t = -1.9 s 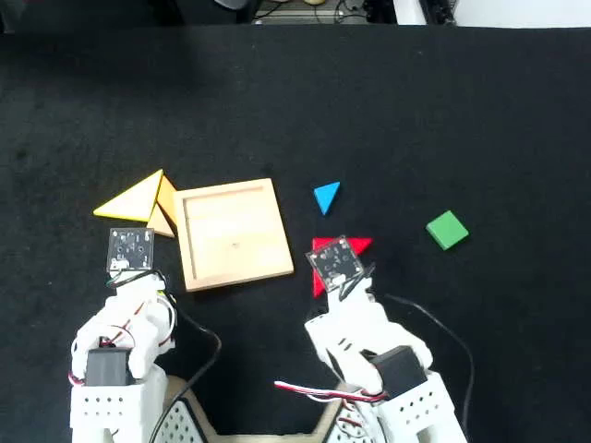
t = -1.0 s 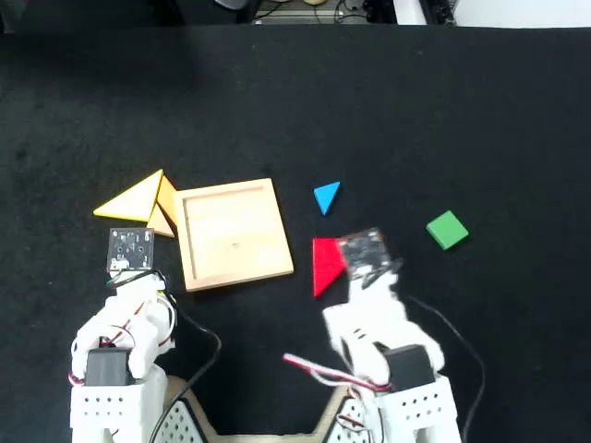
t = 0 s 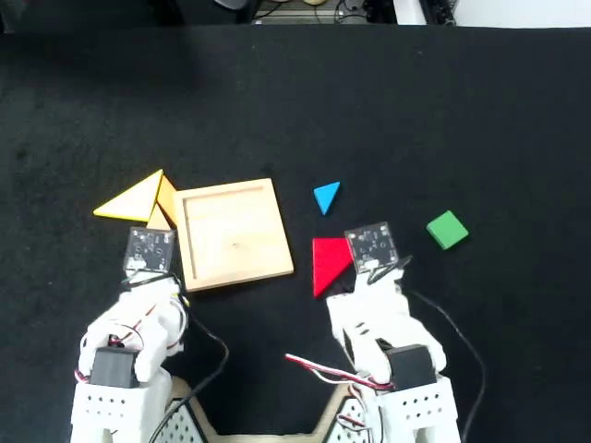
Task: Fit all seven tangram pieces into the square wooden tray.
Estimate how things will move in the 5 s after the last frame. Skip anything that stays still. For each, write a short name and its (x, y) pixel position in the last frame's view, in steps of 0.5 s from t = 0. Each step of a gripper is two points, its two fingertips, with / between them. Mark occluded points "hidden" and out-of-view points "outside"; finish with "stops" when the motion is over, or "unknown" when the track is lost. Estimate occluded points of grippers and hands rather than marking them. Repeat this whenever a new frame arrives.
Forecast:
square wooden tray: (234, 234) (234, 234) (234, 234) (234, 234) (234, 234) (234, 233) (235, 233) (247, 230) (267, 226) (274, 227) (280, 228)
large red triangle: (333, 258) (333, 258) (333, 258) (333, 258) (333, 258) (333, 258) (333, 258) (337, 257) (344, 257) (350, 257) (356, 257)
left gripper: (151, 276)/(159, 277) (135, 257)/(143, 258) (118, 239)/(127, 239) (111, 201)/(120, 201) (110, 216)/(119, 215) (110, 229)/(119, 227) (111, 236)/(120, 234) stops
right gripper: (372, 274)/(356, 278) (369, 245)/(351, 250) (366, 217)/(346, 223) (368, 185)/(334, 192) (318, 197)/(289, 208) (288, 206)/(265, 217) (289, 209)/(273, 216) (302, 206)/(292, 210) (325, 203)/(315, 206) (332, 203)/(322, 205) (338, 203)/(328, 205)

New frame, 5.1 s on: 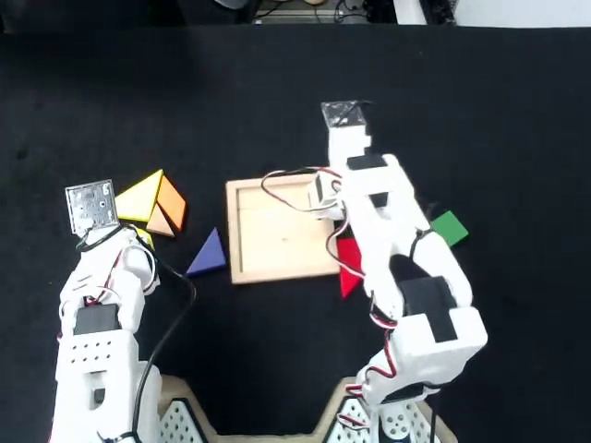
square wooden tray: (282, 228) (268, 229) (266, 226) stops
large yellow triangle: (135, 200) (135, 200) (135, 200) (135, 200) (135, 200) (135, 200) (135, 200) (135, 200) (127, 195) (126, 195) (122, 197)
small tan triangle: (160, 223) (160, 223) (160, 223) (160, 223) (160, 223) (160, 223) (160, 223) (160, 223) (150, 218) (147, 217) (155, 223)
purple triangle: (209, 257) (199, 259) (194, 260) stops
left gripper: (111, 236)/(120, 234) (115, 236)/(124, 234) (116, 235)/(126, 234) (119, 223)/(129, 222) (123, 203)/(133, 204) (127, 183)/(138, 186) (124, 178)/(136, 192) (122, 186)/(141, 214) (122, 187)/(140, 213) (124, 188)/(138, 214) (122, 185)/(133, 218)
right gripper: (340, 203)/(330, 205) (326, 207)/(316, 208) (322, 208)/(309, 209) (334, 207)/(316, 208) (352, 205)/(331, 206) (370, 203)/(346, 203) stops

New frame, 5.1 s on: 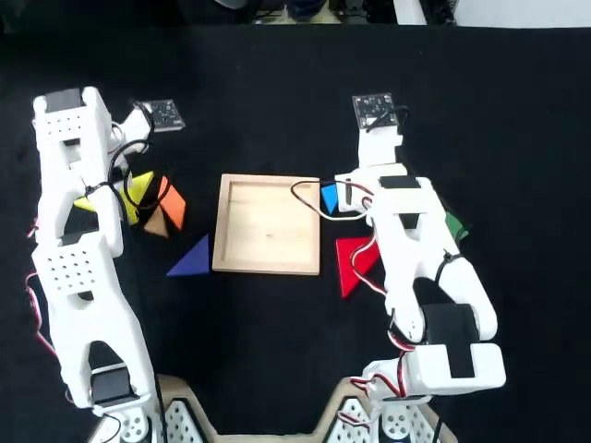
square wooden tray: (268, 223) (268, 223) (268, 223) (268, 223) (268, 223) (268, 223) (268, 223) (268, 223) (266, 225) (262, 230) (257, 234)
large yellow triangle: (121, 197) (155, 163) (200, 175) (242, 208) (244, 209) (246, 212) (246, 212) (245, 213) (240, 218) (234, 225) (228, 233)
left gripper: (122, 185)/(132, 219) (149, 155)/(175, 168) (188, 170)/(224, 170) (230, 202)/(267, 203) (230, 204)/(268, 204) (212, 186)/(255, 188) (132, 166)/(170, 165) (58, 209)/(92, 199) (78, 259)/(109, 248) (89, 255)/(120, 245) (100, 251)/(132, 242)
right gripper: (372, 204)/(347, 205) (374, 204)/(349, 205) (376, 204)/(351, 205) (377, 204)/(352, 205) (378, 204)/(353, 205) (378, 204)/(353, 205) (356, 205)/(332, 210) (309, 204)/(286, 215) (283, 202)/(263, 215) (274, 210)/(255, 223) (265, 217)/(247, 231)

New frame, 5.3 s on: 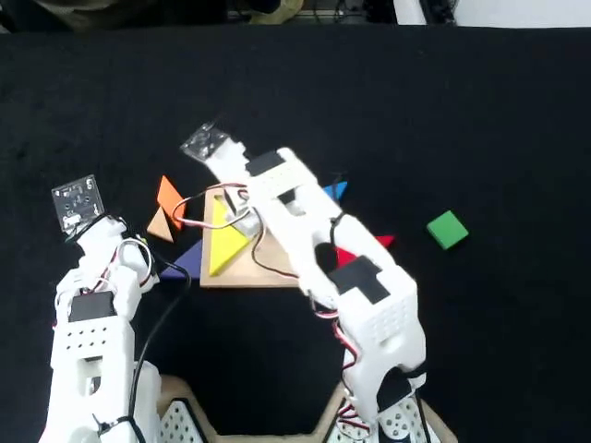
large red triangle: (357, 257) (357, 257) (357, 257) (358, 254) (361, 249) (365, 244) (368, 244) (370, 240) (370, 241) (369, 241) (361, 244)
right gripper: (260, 221)/(243, 236) (305, 224)/(289, 241) (351, 227)/(334, 245) (373, 230)/(356, 249) (358, 233)/(341, 254) (353, 229)/(338, 251) (379, 232)/(374, 262) (374, 229)/(369, 258) (373, 228)/(370, 257) (370, 229)/(370, 255) (362, 230)/(361, 257)

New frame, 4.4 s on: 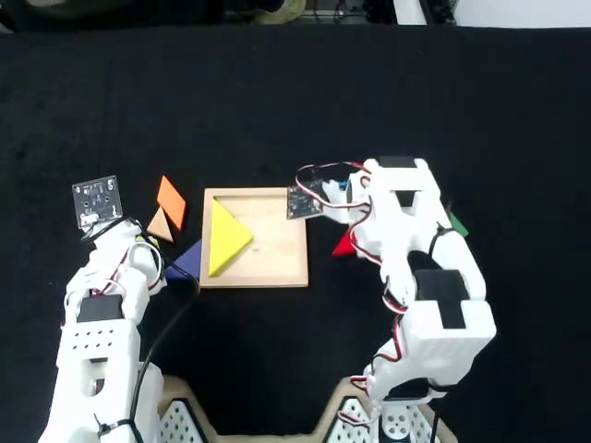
large red triangle: (369, 240) (369, 245) (325, 241) (276, 253) (253, 263) stops
right gripper: (370, 228)/(369, 254) (370, 231)/(370, 258) (327, 227)/(326, 254) (281, 240)/(279, 267) (261, 249)/(257, 277) (258, 250)/(254, 277) (255, 250)/(252, 278) (253, 251)/(249, 279) (267, 241)/(260, 267) (280, 230)/(270, 254) (325, 195)/(305, 214)

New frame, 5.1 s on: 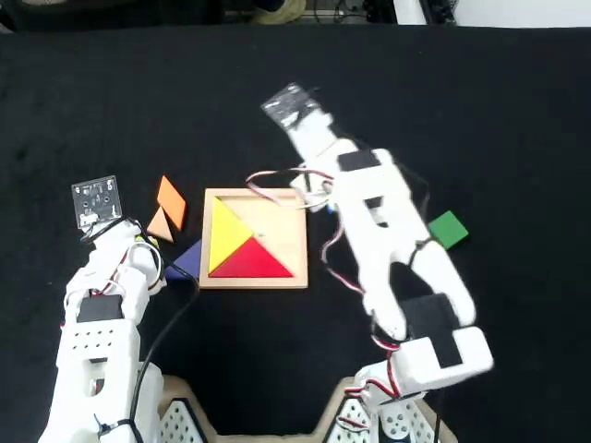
right gripper: (337, 186)/(314, 204) (388, 205)/(361, 212) (387, 204)/(360, 210) (386, 202)/(360, 208) (385, 201)/(359, 206) (368, 190)/(347, 195) (351, 184)/(332, 193) (339, 189)/(320, 202) (335, 194)/(314, 204) (331, 197)/(311, 206) (337, 191)/(318, 200)

